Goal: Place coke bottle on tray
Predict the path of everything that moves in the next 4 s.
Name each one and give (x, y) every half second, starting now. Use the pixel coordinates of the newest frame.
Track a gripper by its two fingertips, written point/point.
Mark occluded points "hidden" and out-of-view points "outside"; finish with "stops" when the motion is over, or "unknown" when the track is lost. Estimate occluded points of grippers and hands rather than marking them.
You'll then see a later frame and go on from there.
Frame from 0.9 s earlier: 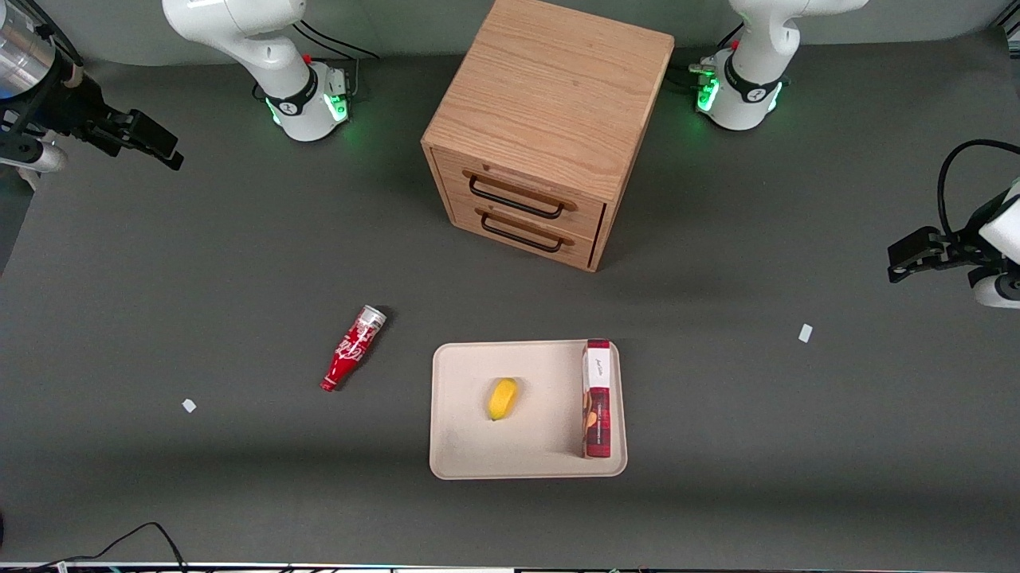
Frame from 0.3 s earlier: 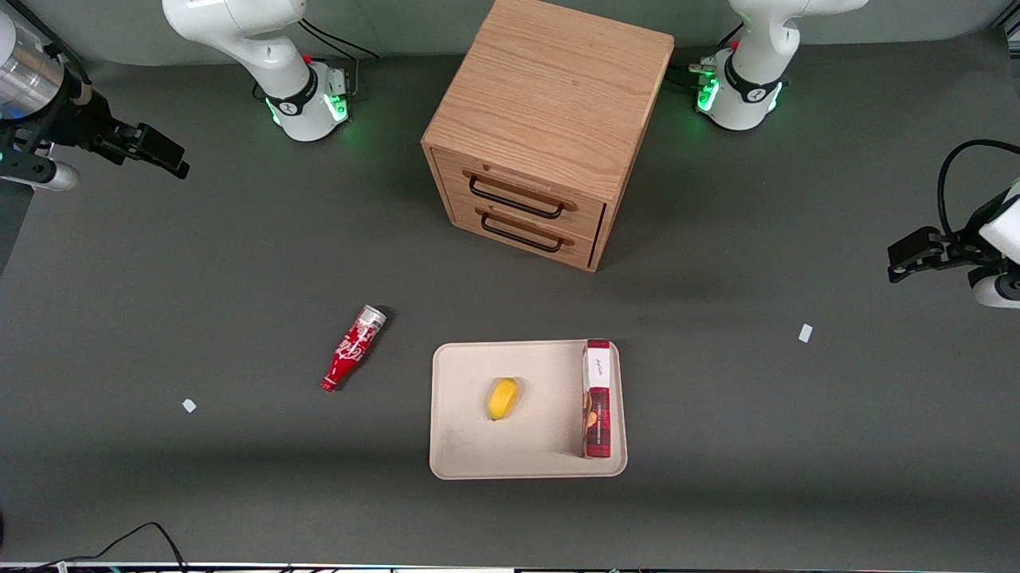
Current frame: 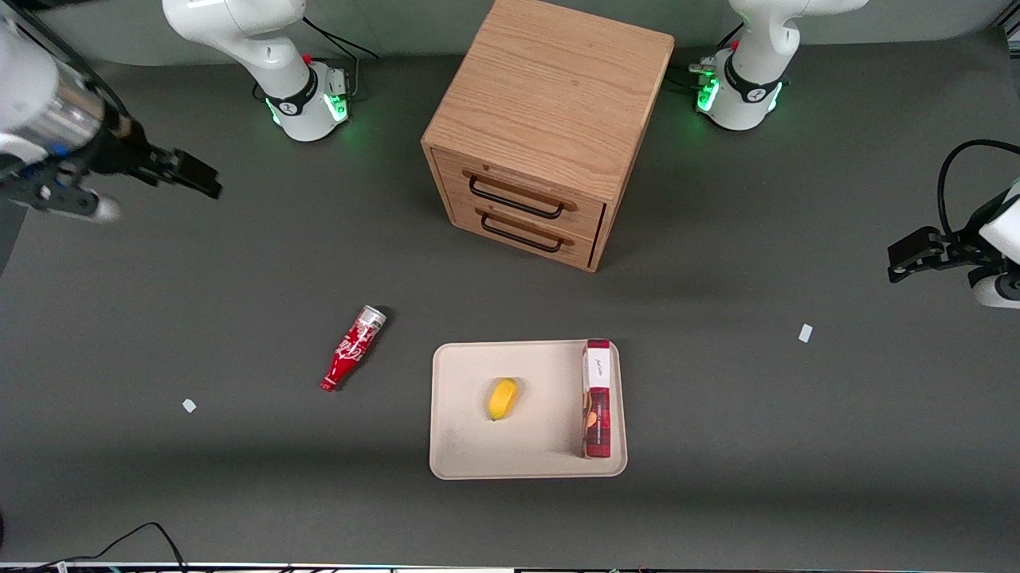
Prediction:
red coke bottle: (354, 345) (354, 345) (354, 345) (354, 345) (344, 360) (394, 382) (452, 402) (471, 405) (476, 407)
gripper: (164, 182)/(220, 194) (284, 304)/(325, 329) (343, 333)/(376, 357) (350, 338)/(369, 350) (346, 352)/(368, 362) (397, 374)/(425, 379) (448, 393)/(471, 398) (442, 398)/(480, 406) (352, 363)/(403, 374)

